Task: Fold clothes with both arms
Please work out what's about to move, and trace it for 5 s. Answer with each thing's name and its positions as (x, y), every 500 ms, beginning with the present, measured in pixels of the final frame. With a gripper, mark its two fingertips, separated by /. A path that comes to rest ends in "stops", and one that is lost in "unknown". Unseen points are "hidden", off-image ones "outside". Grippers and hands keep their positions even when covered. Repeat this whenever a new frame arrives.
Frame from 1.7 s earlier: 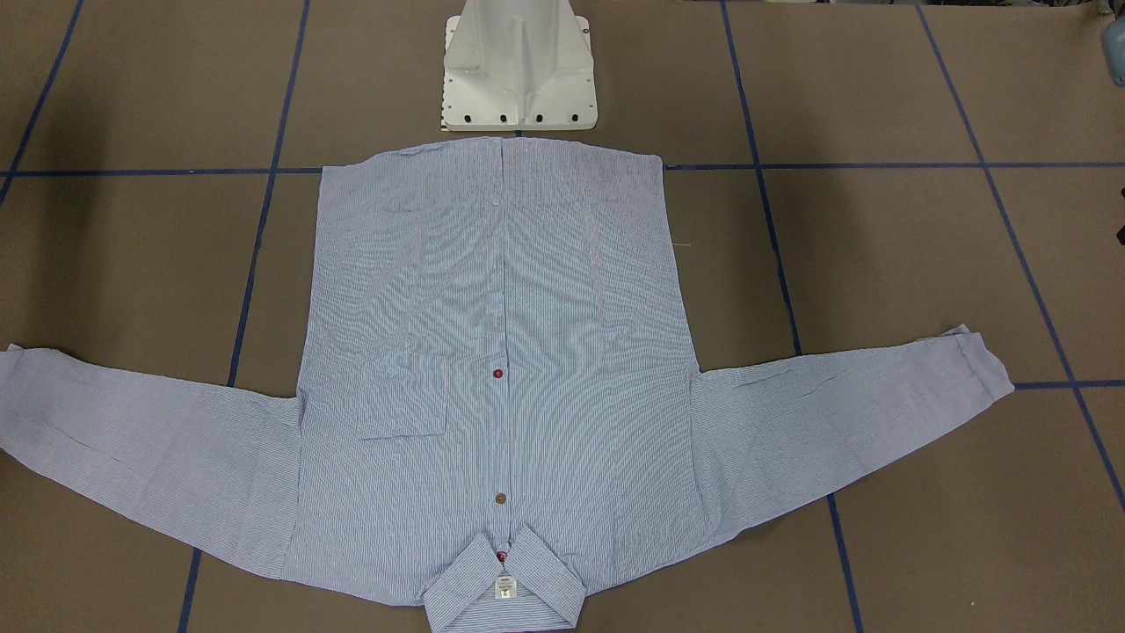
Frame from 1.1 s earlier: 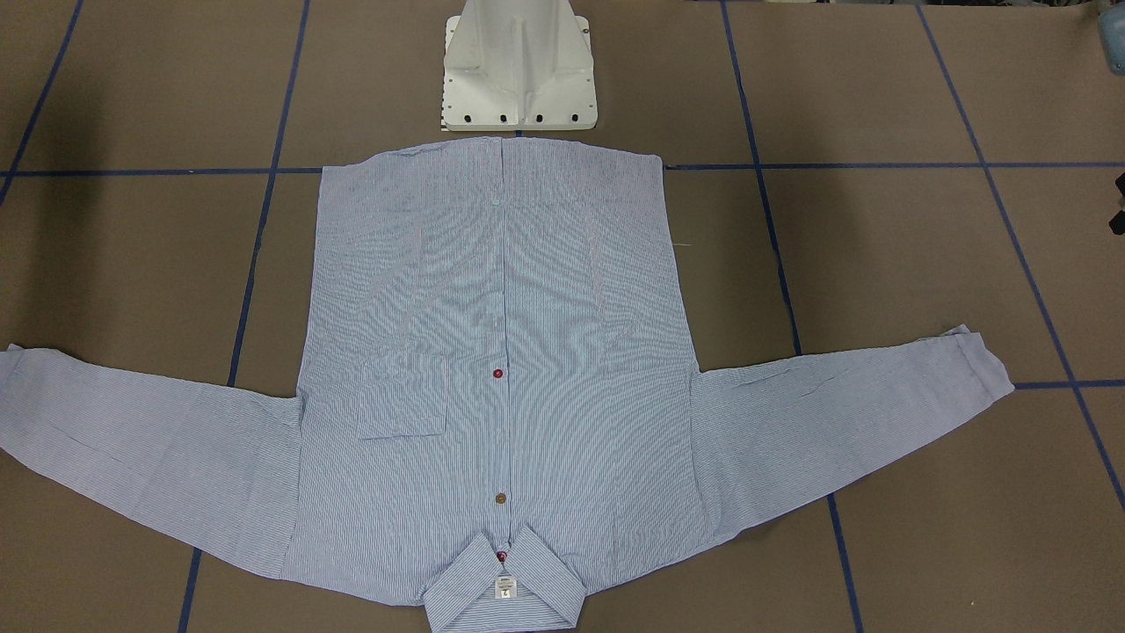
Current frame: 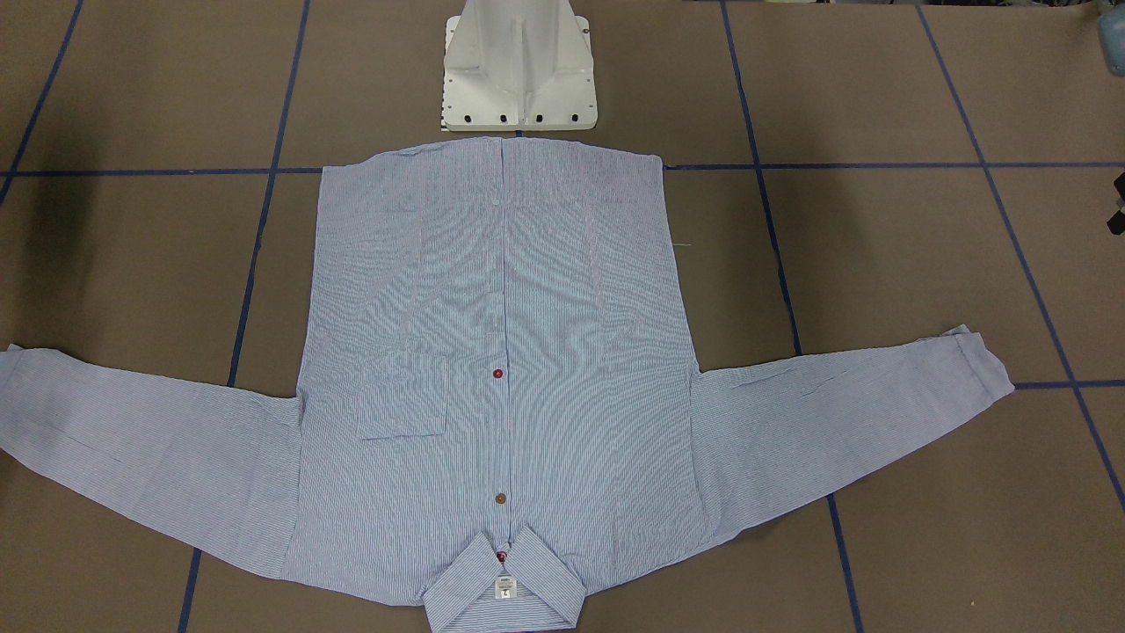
blue striped shirt: (499, 389) (499, 389) (499, 389) (499, 389) (499, 389) (499, 389) (506, 389) (522, 390) (537, 390) (546, 389) (547, 389)
robot's right gripper: outside (26, 344)/outside (29, 359)/outside (31, 363)/(0, 350) (30, 362)/(7, 351) (27, 358)/(25, 358) (103, 356)/(101, 356) (335, 373)/(332, 372) (502, 408)/(499, 408) (571, 406)/(568, 406) (598, 403)/(567, 397)

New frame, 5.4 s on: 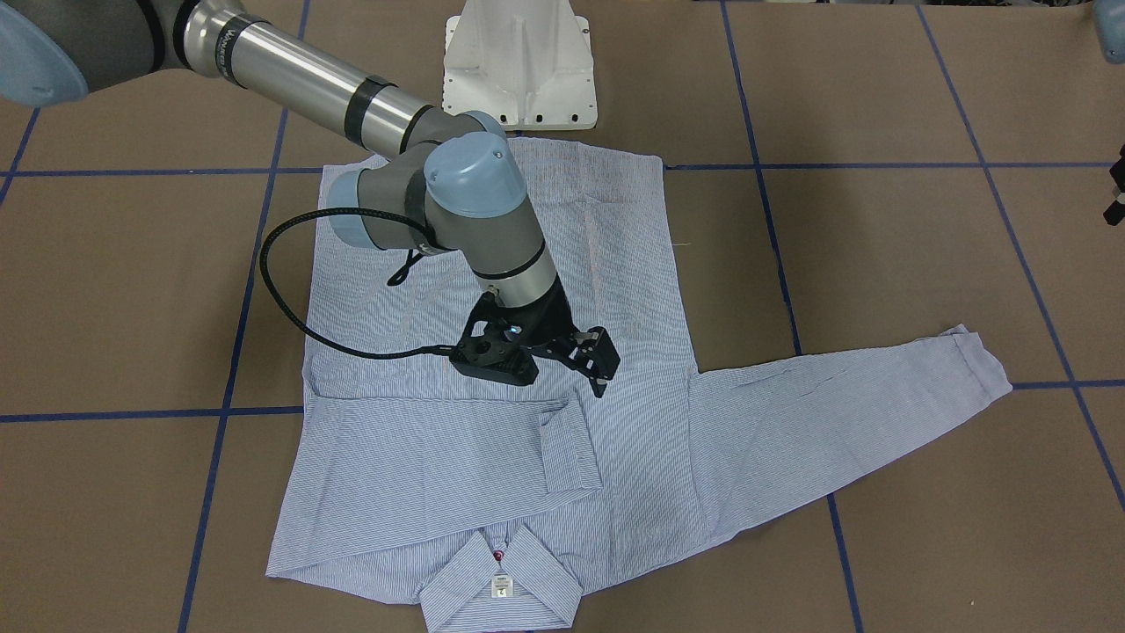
blue striped shirt: (547, 389) (547, 389) (547, 389) (547, 389) (547, 389) (547, 389) (546, 389) (545, 389) (538, 389) (524, 389) (512, 386)
robot's left gripper: outside/(1111, 223) outside/(1064, 251) (1065, 298)/(1010, 293) (1015, 327)/(983, 330) (982, 332)/(959, 339) (970, 332)/(951, 338) (967, 333)/(953, 338) (954, 333)/(953, 333) (909, 328)/(908, 328) (822, 337)/(822, 337) (616, 343)/(615, 342)
robot's right gripper: (598, 393)/(538, 382) (487, 368)/(432, 356) (395, 347)/(343, 334) (375, 341)/(325, 327) (372, 340)/(322, 326) (371, 339)/(321, 326) (372, 338)/(322, 325) (374, 338)/(324, 325) (366, 340)/(316, 327) (290, 363)/(244, 345) (155, 381)/(106, 363)

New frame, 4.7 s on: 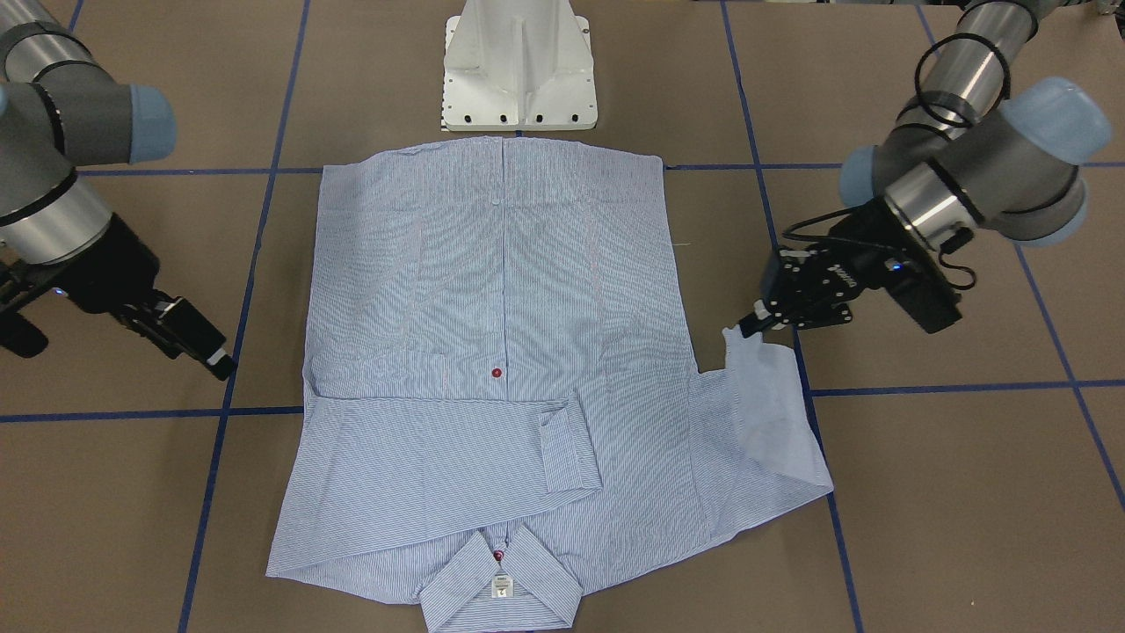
robot's left gripper: (744, 335)/(743, 334) (546, 339)/(545, 339) (472, 347)/(471, 346) (438, 332)/(437, 332) (417, 326)/(385, 314) (464, 292)/(399, 265) (622, 227)/(572, 203) (732, 219)/(690, 201) (742, 213)/(699, 196) stops
robot's right gripper: (230, 374)/(184, 355) (125, 383)/(74, 365) (104, 379)/(54, 361) (101, 379)/(50, 361) (98, 379)/(48, 361) (173, 341)/(126, 325) (320, 243)/(281, 226) (352, 179)/(316, 163) (344, 174)/(311, 156) (347, 169)/(319, 149) (348, 172)/(322, 152)

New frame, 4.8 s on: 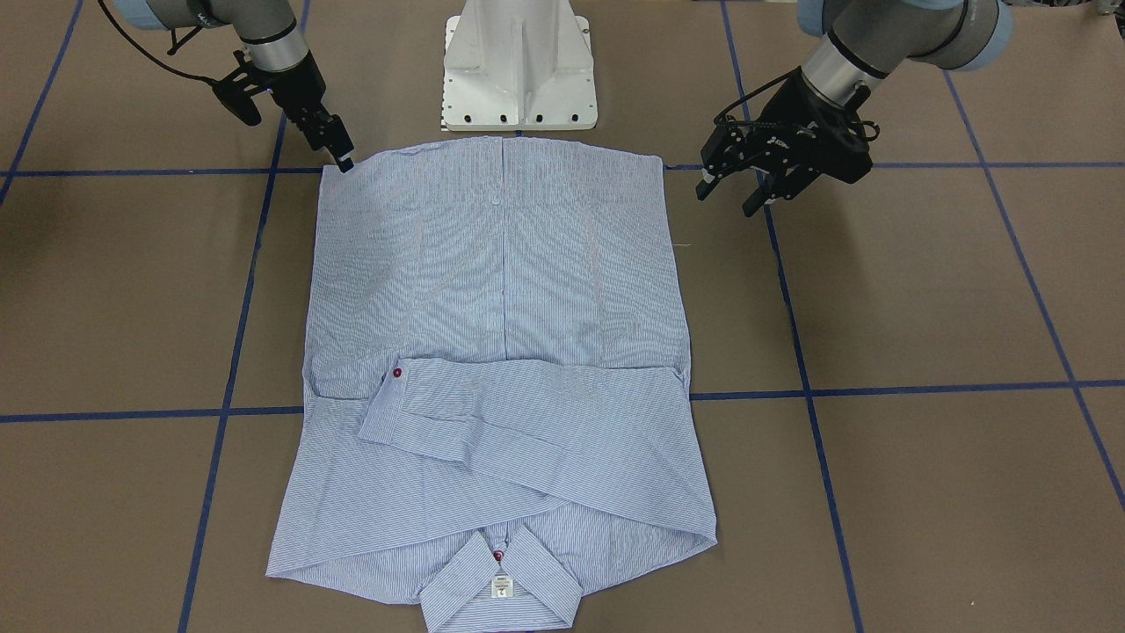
robot's left gripper: (743, 214)/(700, 198) (743, 214)/(700, 198) (742, 214)/(699, 198) (742, 214)/(699, 197) (740, 213)/(698, 198) (717, 197)/(680, 194) (687, 170)/(655, 177) (669, 145)/(642, 153) (667, 147)/(641, 156) (662, 151)/(637, 159) (663, 156)/(639, 165)
robot's right gripper: (348, 171)/(321, 151) (347, 174)/(321, 154) (344, 177)/(321, 159) (340, 180)/(322, 165) (331, 176)/(330, 176) stops

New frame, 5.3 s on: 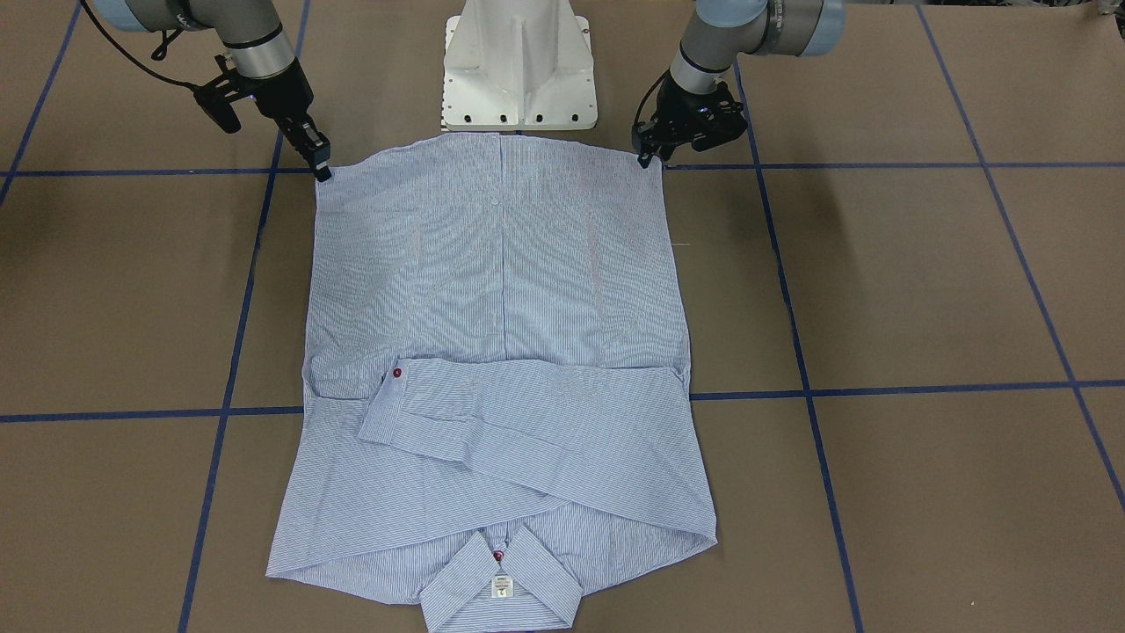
blue striped shirt: (497, 382) (497, 378) (497, 373) (497, 369) (497, 388) (497, 417) (497, 436) (497, 451) (497, 458) stops
robot's left gripper: (663, 158)/(641, 166) (652, 163)/(651, 164) (648, 145)/(648, 145) (653, 121)/(653, 121) (669, 167)/(669, 167) (684, 231)/(684, 231) (720, 300)/(720, 300) (726, 357)/(726, 357) (717, 426)/(717, 426) (710, 492)/(710, 493) (707, 506)/(706, 506)
robot's right gripper: (326, 181)/(325, 180) (326, 180)/(325, 179) (332, 163)/(332, 163) (327, 139)/(326, 139) (322, 170)/(322, 170) (308, 233)/(307, 233) (276, 267)/(276, 266) (278, 324)/(278, 324) (274, 410)/(274, 409) (267, 481)/(267, 480) (277, 513)/(277, 512)

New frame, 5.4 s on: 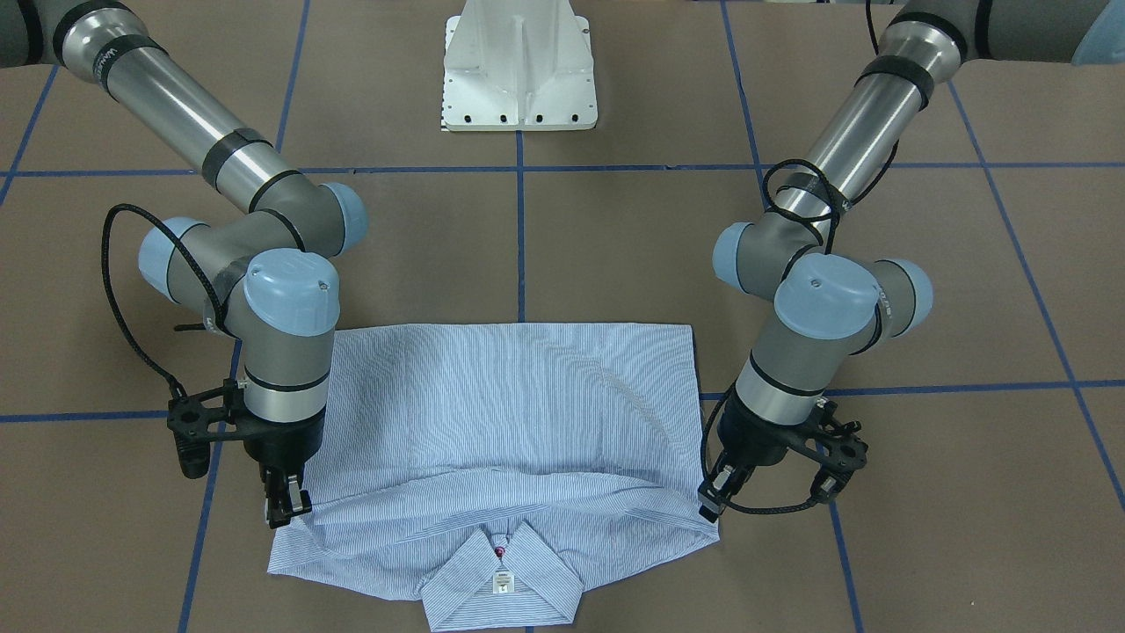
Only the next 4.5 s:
blue striped shirt: (497, 464) (497, 464) (497, 464) (497, 464) (497, 464) (497, 464) (497, 464) (494, 448) (484, 404) (475, 301)
robot's left gripper: (711, 512)/(708, 515) (731, 509)/(719, 521) (749, 471)/(736, 480) (762, 452)/(735, 465) (763, 448)/(732, 462) (762, 448)/(731, 462) (762, 447)/(731, 462) (764, 449)/(733, 464) (756, 443)/(724, 455) (709, 395)/(678, 403)
robot's right gripper: (279, 523)/(278, 521) (274, 557)/(267, 528) (271, 466)/(260, 422) (295, 371)/(279, 336) (311, 358)/(294, 324) (317, 358)/(301, 327) (316, 353)/(306, 333) (314, 342)/(314, 341) (352, 247)/(352, 246) (424, 101)/(423, 101)

